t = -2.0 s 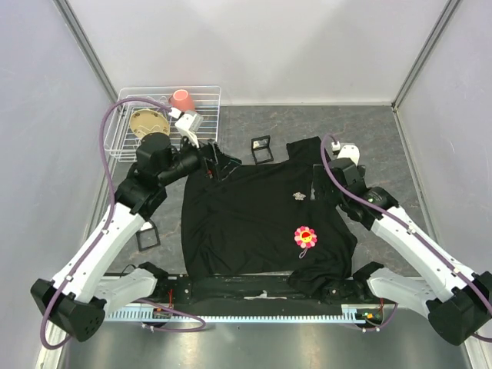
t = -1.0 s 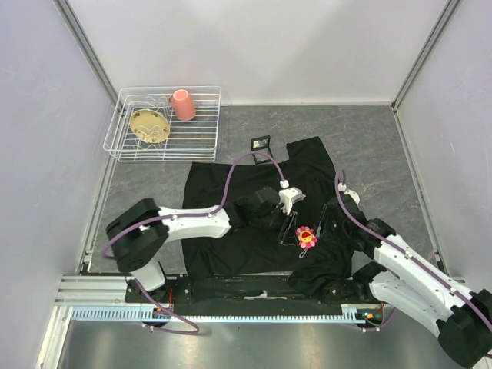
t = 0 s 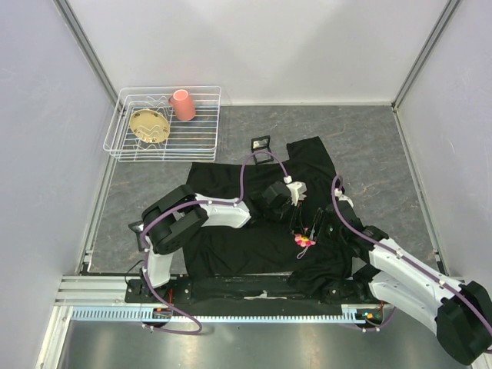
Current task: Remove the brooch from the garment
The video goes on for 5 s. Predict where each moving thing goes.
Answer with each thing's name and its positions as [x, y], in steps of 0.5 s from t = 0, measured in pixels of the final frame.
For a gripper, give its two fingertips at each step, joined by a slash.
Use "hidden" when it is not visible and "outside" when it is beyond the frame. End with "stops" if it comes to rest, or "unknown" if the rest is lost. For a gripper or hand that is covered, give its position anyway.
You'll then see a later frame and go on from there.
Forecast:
pink flower brooch: [304, 239] [302, 239] [299, 240] [297, 238] [293, 234] stops
robot's left gripper: [302, 233]/[303, 233] [289, 232]/[299, 235] [288, 240]/[302, 248] [287, 237]/[302, 245] [290, 235]/[293, 236] [291, 235]/[291, 235] [291, 235]/[292, 235] [289, 234]/[293, 235] [290, 235]/[291, 236] [287, 233]/[294, 236] [289, 231]/[298, 235]
robot's right gripper: [304, 234]/[315, 237] [299, 229]/[308, 232] [295, 231]/[303, 235] [292, 227]/[299, 233] [292, 226]/[300, 232] [305, 227]/[309, 228] [302, 232]/[304, 233] stops

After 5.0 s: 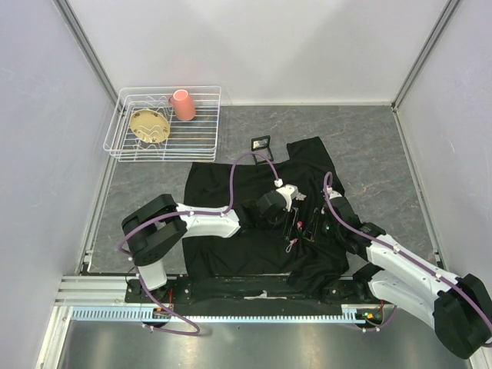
robot's right gripper: [303, 235]/[304, 235] [302, 234]/[306, 235] [302, 232]/[305, 233] [302, 234]/[304, 234] [301, 233]/[303, 233] [299, 234]/[302, 234] [299, 233]/[302, 233] [296, 230]/[298, 230] [296, 233]/[299, 233] [296, 234]/[296, 234] [294, 235]/[294, 235]

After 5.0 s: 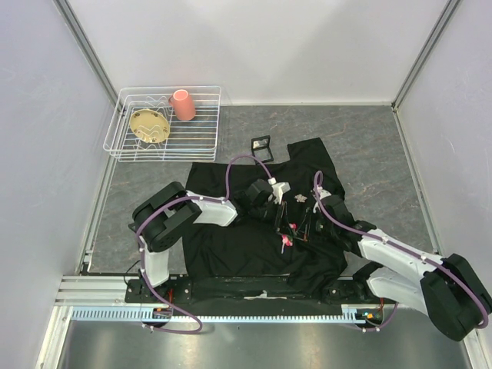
pink flower brooch: [289, 235] [287, 231] [288, 234] [290, 232] [291, 219] [290, 210] [280, 229] [279, 235] stops
robot's left gripper: [291, 235]/[293, 235] [289, 231]/[291, 231] [289, 233]/[291, 233] [290, 233]/[292, 233] [290, 218]/[291, 218] [293, 201]/[295, 201] [279, 230]/[280, 231] [280, 233]/[280, 234] stops
robot's right gripper: [295, 235]/[295, 235] [293, 231]/[293, 231] [297, 234]/[297, 234] [301, 237]/[305, 238] [305, 237]/[307, 238] [324, 227]/[328, 231] [292, 220]/[307, 217] [283, 233]/[288, 224] [280, 237]/[284, 229] [277, 236]/[280, 231] [277, 237]/[280, 232]

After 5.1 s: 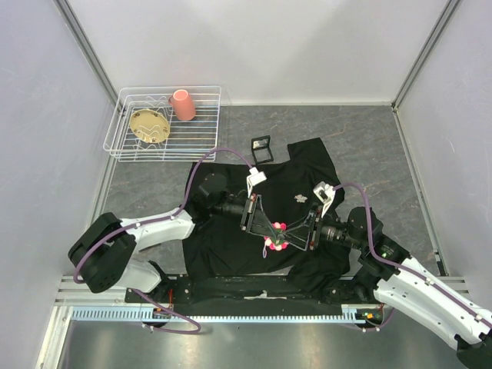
robot's right gripper: [278, 236]/[280, 232] [279, 234]/[281, 229] [280, 229]/[282, 224] [280, 226]/[282, 221] [280, 225]/[283, 219] [277, 229]/[284, 220] [284, 228]/[289, 223] [281, 226]/[283, 224] stops

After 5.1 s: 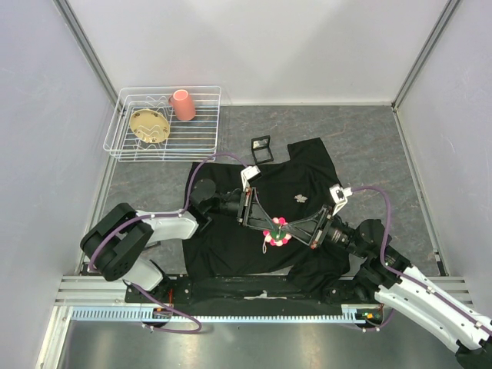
robot's right gripper: [282, 226]/[282, 226] [282, 226]/[282, 226] [285, 225]/[292, 221] [277, 230]/[283, 224] [278, 230]/[282, 227] [278, 233]/[282, 227] [275, 233]/[279, 229] [277, 233]/[280, 230] [275, 235]/[281, 229] stops

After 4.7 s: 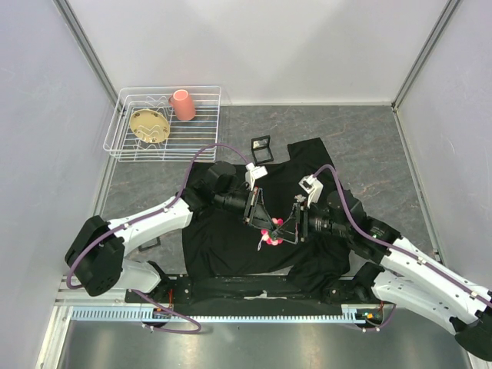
pink flower brooch: [273, 232] [273, 233] [273, 232] [274, 231] [275, 230] [275, 228] [274, 227] [273, 226] [272, 223] [269, 211] [269, 201]
robot's left gripper: [274, 228]/[275, 228] [273, 230]/[274, 230] [275, 230]/[275, 230] [276, 231]/[277, 231] [278, 228]/[278, 228] [277, 226]/[278, 225] [276, 224]/[276, 224] [275, 224]/[275, 224] [275, 223]/[276, 223] [280, 224]/[280, 224] [266, 198]/[267, 199]
robot's right gripper: [272, 234]/[279, 230] [273, 234]/[278, 231] [274, 234]/[279, 232] [276, 234]/[279, 232] [277, 231]/[280, 228] [277, 228]/[279, 226] [275, 226]/[278, 225] [273, 226]/[276, 225] [272, 225]/[276, 224] [273, 228]/[283, 222] [286, 200]/[300, 204]

